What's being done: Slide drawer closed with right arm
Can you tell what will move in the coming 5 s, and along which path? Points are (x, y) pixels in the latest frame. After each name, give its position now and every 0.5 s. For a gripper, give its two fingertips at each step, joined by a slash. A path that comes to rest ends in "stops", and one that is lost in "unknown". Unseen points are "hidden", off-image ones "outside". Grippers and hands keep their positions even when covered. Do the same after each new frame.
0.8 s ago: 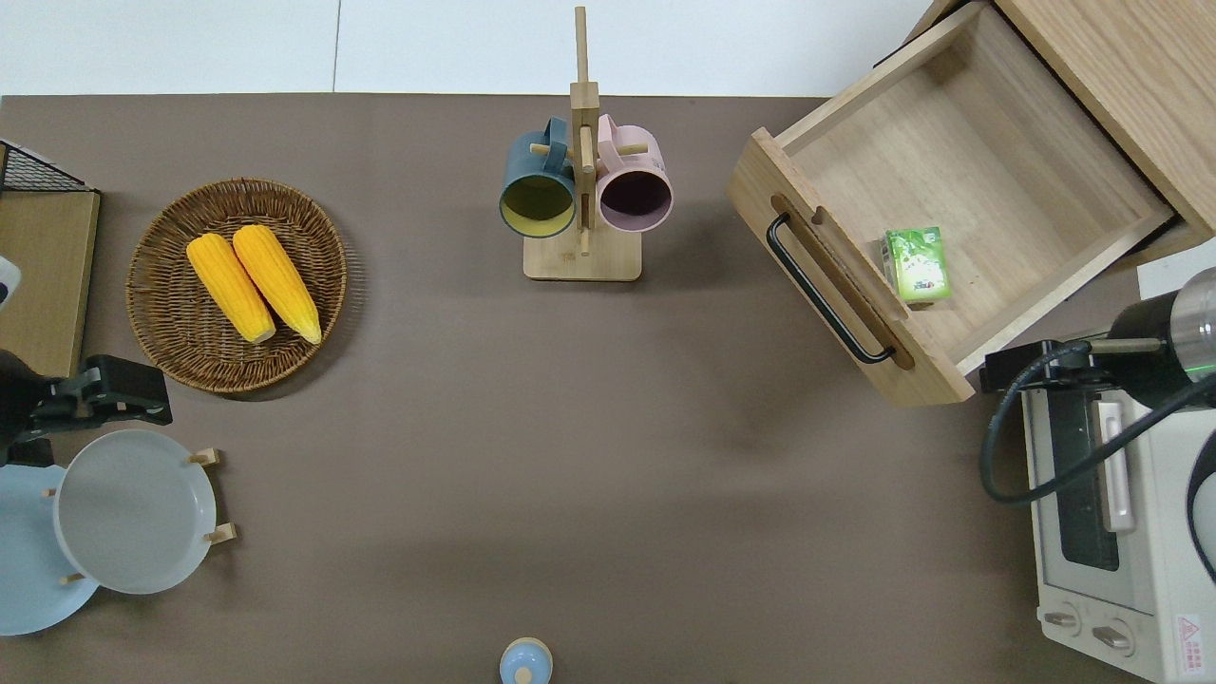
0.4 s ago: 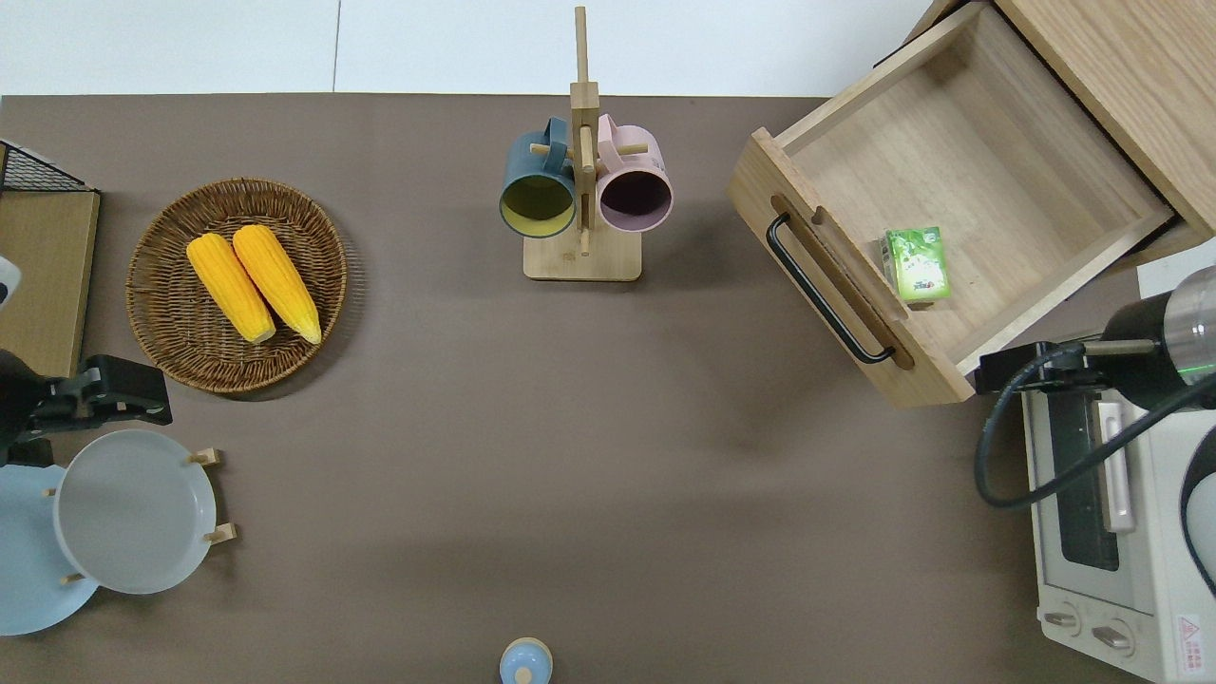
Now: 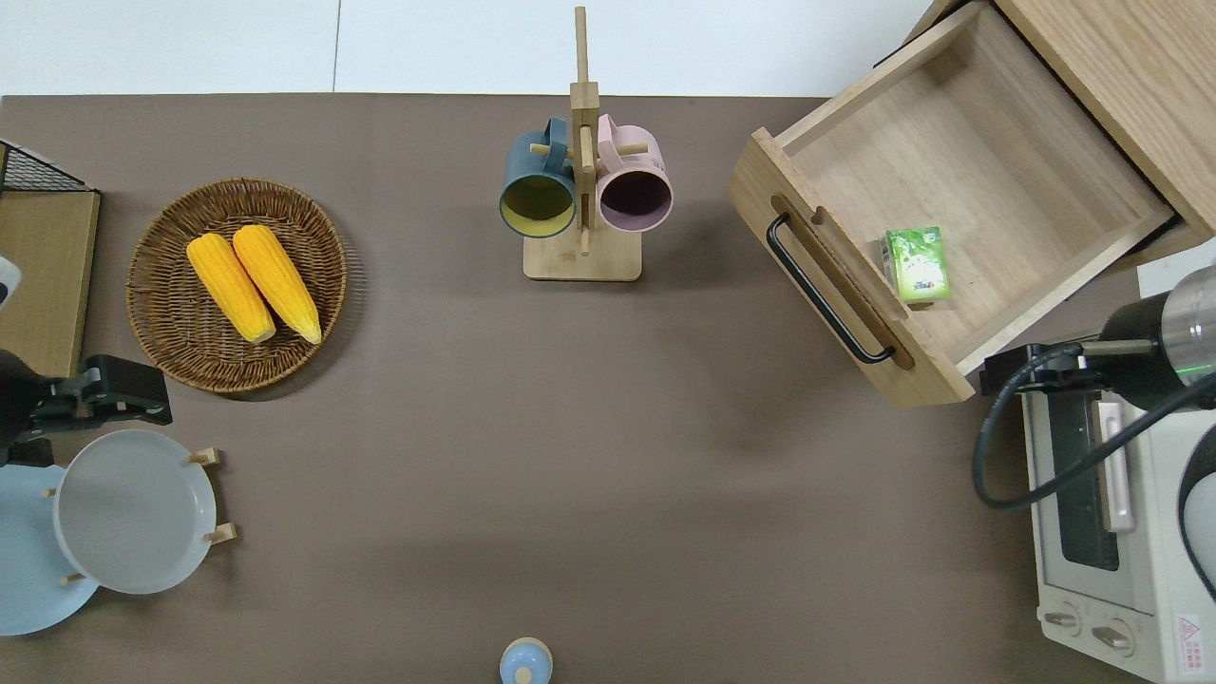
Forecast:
right gripper: (988, 365)/(988, 384) (965, 370)/(965, 393) (942, 376)/(942, 403) (860, 443)/(850, 469) (776, 464)/(761, 487) (757, 437)/(743, 459) (743, 405)/(743, 425) (754, 355)/(765, 373) (793, 301)/(808, 318) (814, 285)/(829, 302) (832, 272)/(847, 289)

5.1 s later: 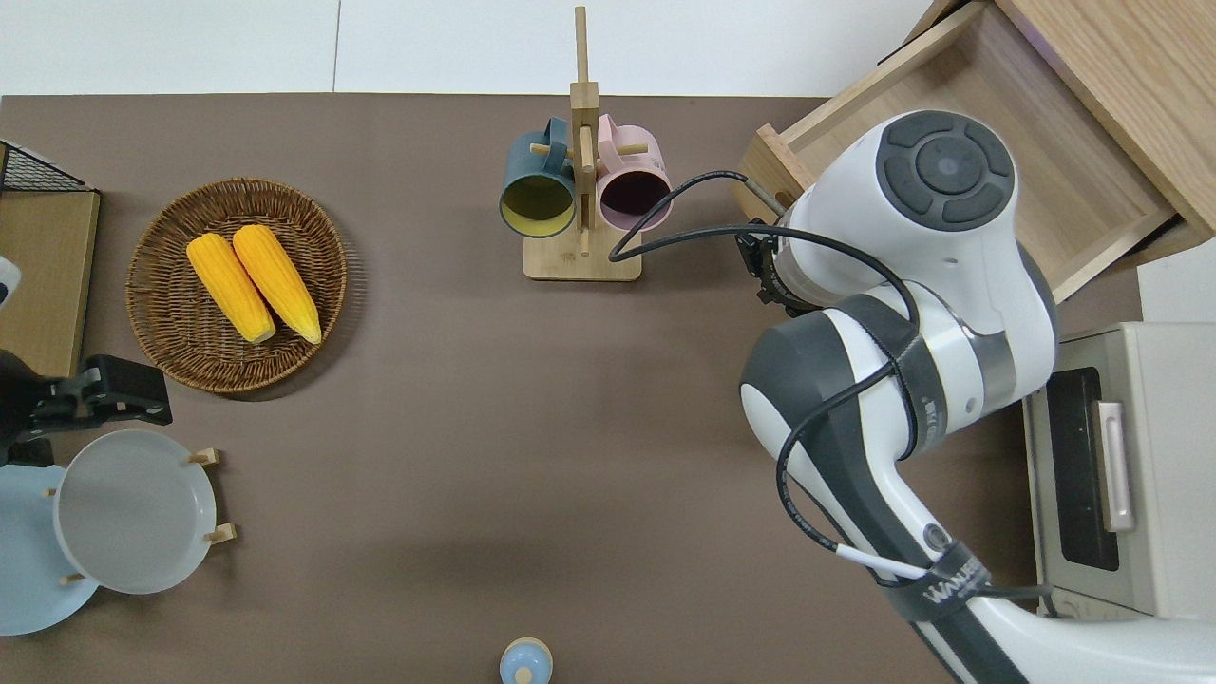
wooden drawer with black handle: (961, 201) (984, 186) (1026, 156) (1050, 140) (1109, 99) (1146, 73) (1159, 65) stops
right gripper: (832, 272)/(847, 289) (855, 256)/(870, 273) (897, 227)/(912, 244) (921, 210)/(936, 227) (980, 172)/(995, 189) (1020, 147)/(1035, 164) (1034, 136)/(1049, 153) (1010, 141)/(1024, 159) (969, 169)/(980, 187) (939, 213)/(947, 233) (939, 270)/(942, 294)

